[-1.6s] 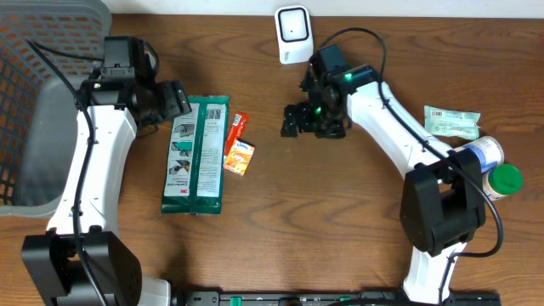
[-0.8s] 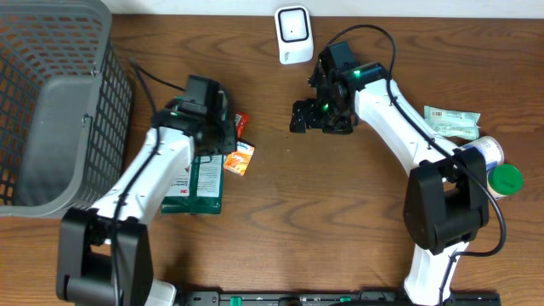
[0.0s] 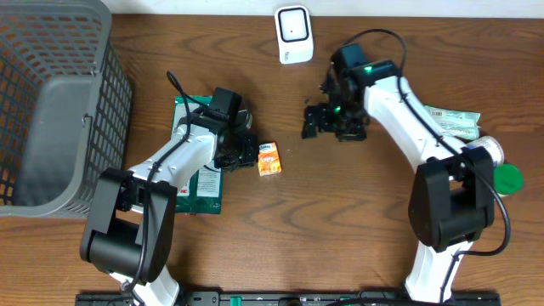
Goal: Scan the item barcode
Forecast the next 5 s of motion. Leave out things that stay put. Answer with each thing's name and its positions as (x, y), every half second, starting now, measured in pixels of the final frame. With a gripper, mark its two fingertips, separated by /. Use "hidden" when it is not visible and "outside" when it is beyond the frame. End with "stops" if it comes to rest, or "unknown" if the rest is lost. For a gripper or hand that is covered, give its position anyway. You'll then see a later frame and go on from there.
robot's left gripper: (253, 161)/(257, 161) (260, 160)/(262, 159) (257, 165)/(260, 165) (252, 164)/(254, 164) (250, 165)/(252, 165) (264, 161)/(266, 160) (266, 158)/(267, 158) (261, 162)/(262, 161) (259, 161)/(260, 161) (258, 161)/(260, 161) (247, 149)/(259, 147)
robot's right gripper: (306, 136)/(339, 140) (325, 131)/(358, 136) (312, 140)/(343, 144) (282, 158)/(303, 159) (269, 156)/(281, 155) (271, 154)/(282, 153) (273, 152)/(286, 152) (273, 155)/(286, 155) (265, 161)/(274, 161) (267, 160)/(267, 160) (283, 149)/(283, 149)

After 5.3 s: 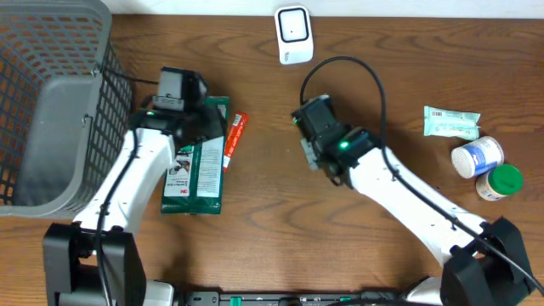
robot's left gripper: (213, 128)/(227, 124) (195, 127)/(209, 121) (194, 129)/(209, 123) (194, 129)/(210, 122) (192, 130)/(209, 123) (197, 133)/(211, 129) (225, 140)/(233, 139) (205, 136)/(214, 136) (234, 133)/(236, 133) (231, 135)/(233, 136) (235, 140)/(237, 140)
robot's right gripper: (323, 140)/(323, 140) (329, 151)/(329, 151) (323, 168)/(334, 158) (318, 172)/(336, 157) (305, 151)/(329, 137) (289, 115)/(318, 108) (295, 115)/(324, 110) (295, 115)/(324, 110) (301, 111)/(331, 106) (317, 108)/(348, 105) (317, 108)/(348, 106)

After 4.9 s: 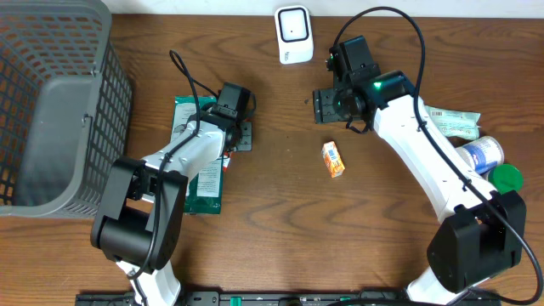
red stick sachet: (235, 140) (235, 140) (235, 140) (238, 142) (242, 143) (244, 144) (244, 144) (244, 144) (244, 145) (249, 146) (249, 146)
robot's left gripper: (234, 139)/(235, 139) (238, 142)/(240, 142) (235, 136)/(238, 136) (230, 136)/(233, 136) (247, 144)/(250, 144) (250, 139)/(258, 139) (219, 137)/(234, 139) (226, 145)/(240, 148) (228, 152)/(242, 155) (241, 154)/(256, 156) (237, 156)/(253, 158)

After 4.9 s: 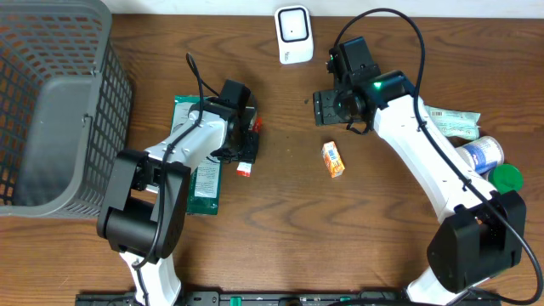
red stick sachet: (249, 146) (249, 147) (249, 148) (242, 149) (242, 112) (260, 110) (253, 103) (263, 107) (265, 98) (265, 93) (265, 91)
robot's left gripper: (237, 156)/(253, 158) (240, 157)/(249, 158) (240, 158)/(250, 160) (238, 160)/(239, 160) (243, 127)/(244, 127) (260, 125)/(261, 125) (254, 117)/(256, 117) (262, 123)/(263, 123) (263, 114)/(264, 114) (262, 109)/(263, 109) (264, 108)/(265, 108)
robot's right gripper: (318, 111)/(349, 108) (318, 111)/(349, 108) (318, 111)/(349, 108) (310, 113)/(344, 110) (302, 107)/(327, 112) (275, 109)/(292, 110) (259, 112)/(275, 112) (258, 105)/(273, 105) (275, 101)/(289, 104) (269, 98)/(278, 98) (266, 99)/(274, 99)

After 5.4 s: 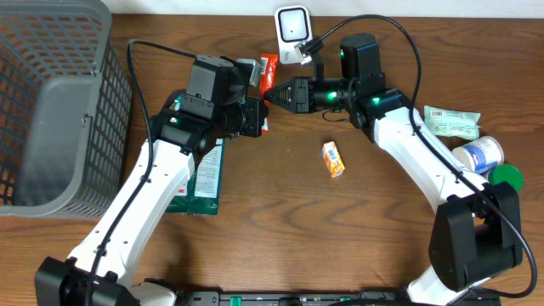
red stick sachet: (265, 94) (265, 94) (266, 93) (295, 114) (306, 84) (310, 61) (296, 66) (284, 71) (276, 74) stops
robot's left gripper: (264, 110)/(265, 110) (265, 110)/(266, 110) (246, 107)/(267, 110) (201, 103)/(227, 99) (176, 111)/(201, 103) (252, 113)/(266, 122) (285, 108)/(292, 125) (285, 108)/(291, 120) (288, 113)/(288, 114) stops
robot's right gripper: (265, 96)/(270, 96) (260, 98)/(261, 98) (262, 97)/(262, 97) (294, 117)/(294, 117) (321, 79)/(321, 79) (303, 65)/(303, 65) (296, 70)/(296, 70) (275, 81)/(275, 81) (273, 83)/(278, 81) (275, 91)/(279, 90) (275, 93)/(275, 93)

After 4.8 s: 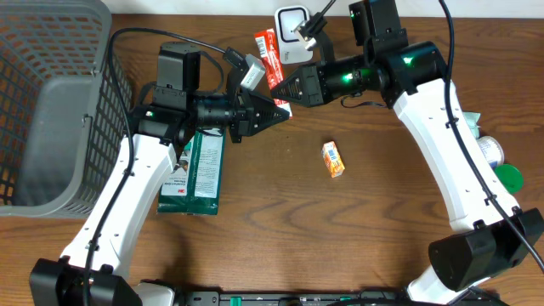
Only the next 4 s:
red stick sachet: (273, 74) (272, 75) (294, 81) (301, 97) hidden hidden hidden hidden hidden
robot's left gripper: (287, 112)/(287, 113) (278, 101)/(288, 115) (228, 81)/(244, 88) (189, 86)/(215, 85) (161, 98)/(195, 94) stops
robot's right gripper: (273, 93)/(278, 92) (275, 93)/(276, 93) (295, 100)/(295, 100) (303, 114)/(304, 113) (330, 74)/(330, 74) (319, 22)/(319, 21) (316, 16)/(316, 16) (321, 36)/(321, 36) (318, 34)/(318, 34)

